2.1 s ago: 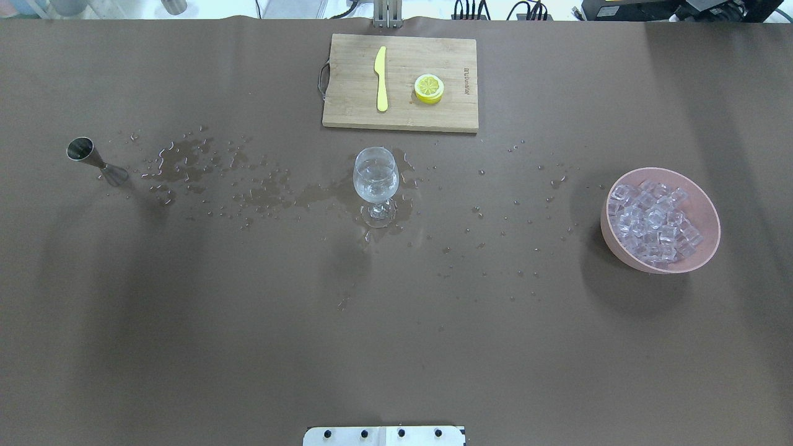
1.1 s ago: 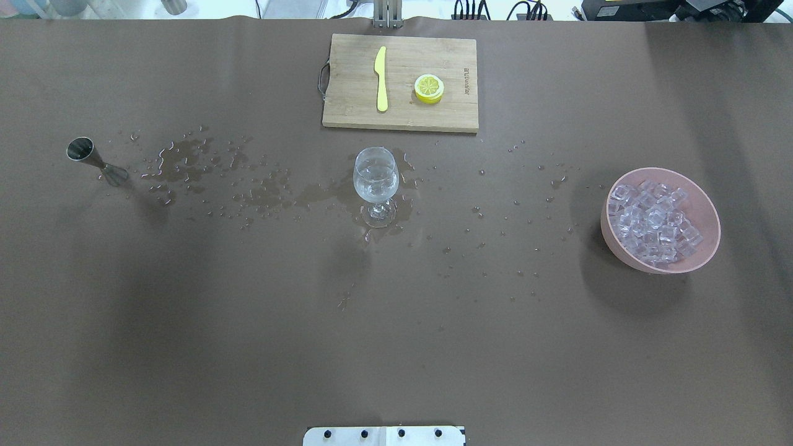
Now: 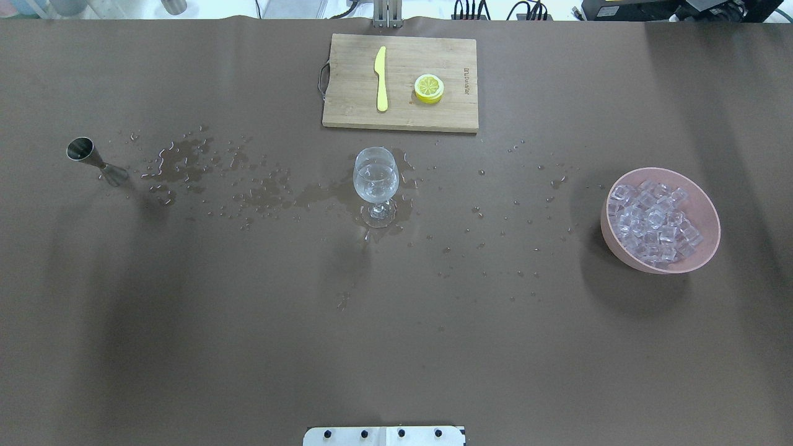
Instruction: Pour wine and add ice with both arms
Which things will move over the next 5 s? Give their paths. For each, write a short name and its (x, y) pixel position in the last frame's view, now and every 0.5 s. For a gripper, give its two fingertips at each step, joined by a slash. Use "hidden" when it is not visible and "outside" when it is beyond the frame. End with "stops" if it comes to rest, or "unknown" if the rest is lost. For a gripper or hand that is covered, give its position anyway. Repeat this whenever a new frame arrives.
robot's left gripper: outside outside outside/(12, 121) outside/(23, 115) outside/(22, 118) outside/(26, 131) outside/(19, 139) outside/(18, 145) outside/(13, 148) outside/(19, 147) outside/(29, 152)
robot's right gripper: outside outside outside outside (791, 115)/outside (786, 116)/outside (783, 116)/outside (781, 116)/outside (778, 119)/outside (775, 121)/outside (770, 124)/outside

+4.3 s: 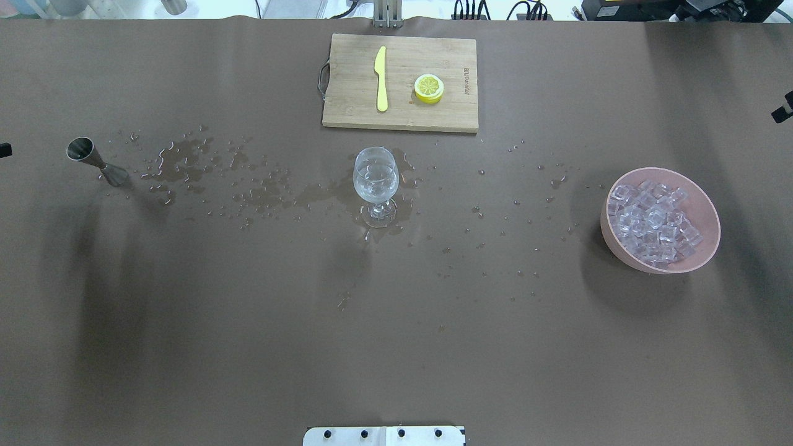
steel jigger: (97, 161) (97, 161) (97, 161) (97, 161) (97, 161) (97, 161) (97, 161) (97, 161) (96, 160) (96, 157) (111, 139)
robot's left gripper: outside/(13, 148) outside/(29, 146) outside/(25, 156) (20, 141)/(54, 159) (57, 156)/(88, 173) (69, 144)/(102, 160) (81, 150)/(115, 164) (94, 156)/(123, 168) (99, 158)/(121, 167) (107, 150)/(118, 154) (122, 135)/(132, 139)
robot's right gripper: (776, 120)/outside (773, 122)/outside (768, 126)/outside (765, 128)/outside (764, 129)/outside (762, 130)/outside (761, 131)/outside (761, 131)/outside (761, 133)/outside (757, 127)/(791, 123) (754, 116)/(788, 112)

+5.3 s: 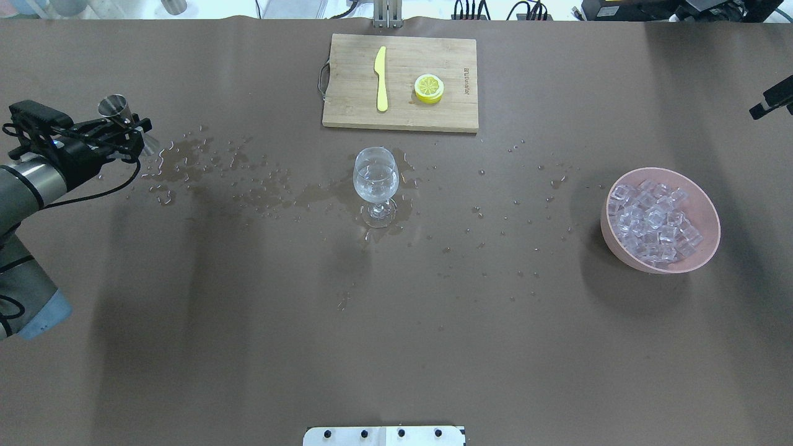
steel jigger: (129, 123) (185, 120) (284, 137) (301, 137) (319, 136) (336, 135) (338, 135) (338, 134) (321, 126) (292, 113) (260, 102)
robot's left gripper: (143, 117)/(153, 121) (196, 115)/(206, 120) (287, 129)/(298, 138) (334, 123)/(343, 134) (340, 119)/(346, 132) (340, 122)/(343, 135) (341, 123)/(342, 137) (342, 124)/(341, 138) (349, 119)/(345, 133) (343, 115)/(339, 129) (257, 88)/(262, 102)

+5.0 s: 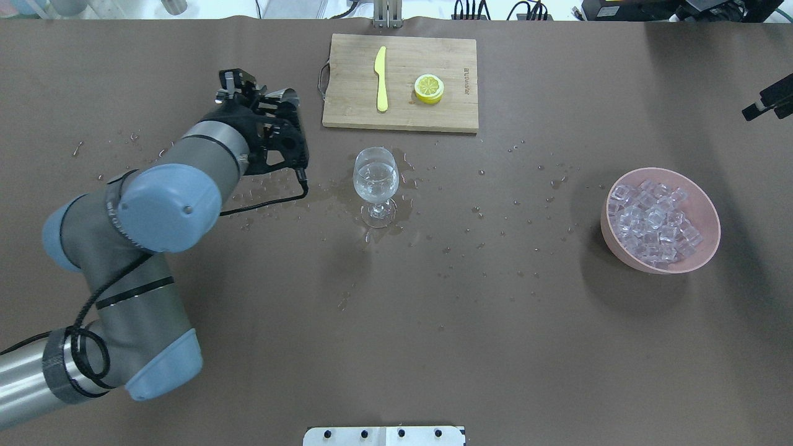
steel jigger: (264, 100) (188, 125) (132, 135) (103, 144) (95, 148) (97, 157) (98, 163) stops
robot's left gripper: (262, 88)/(266, 102) (184, 111)/(195, 121) (135, 129)/(147, 137) (109, 140)/(119, 145) (106, 143)/(116, 147) (94, 143)/(120, 153) (78, 140)/(116, 154) (43, 156)/(80, 172) (3, 166)/(39, 180) outside outside
robot's right gripper: (746, 117)/(776, 115) (745, 115)/(775, 113) (747, 115)/(776, 113) (750, 118)/(780, 115) (751, 119)/(781, 116) (751, 120)/(781, 117) (751, 120)/(781, 117) (752, 120)/(783, 118) (750, 117)/(782, 116) (733, 116)/(770, 113) (673, 157)/(717, 155)

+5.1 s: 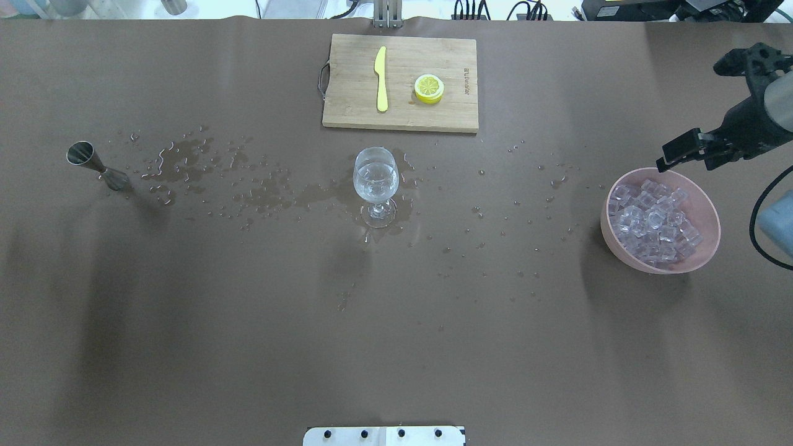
clear ice cube: (642, 227) (642, 227) (642, 227) (642, 227) (643, 225) (645, 220) (638, 196) (569, 168) (434, 147) (378, 146) (374, 161)
robot's right gripper: (660, 168)/(705, 166) (647, 207)/(689, 198) (640, 220)/(678, 209) (637, 228)/(672, 215) (641, 231)/(671, 218) (644, 225)/(656, 220) (649, 208)/(661, 203) (587, 171)/(601, 169) (423, 152)/(439, 154) (364, 151)/(380, 153) (360, 156)/(383, 159)

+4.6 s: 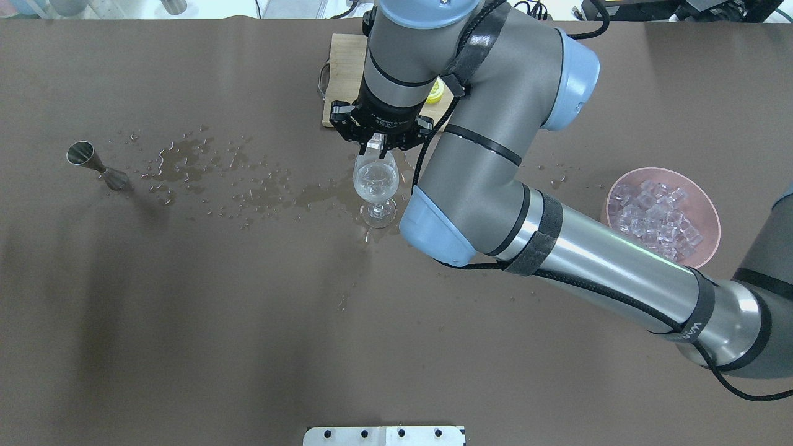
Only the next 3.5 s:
clear ice cube: (373, 146) (374, 162) (375, 178) stops
robot's right gripper: (364, 151)/(380, 154) (358, 156)/(385, 160) (366, 154)/(422, 161) (525, 138)/(577, 139) (746, 145)/(791, 134) outside stops

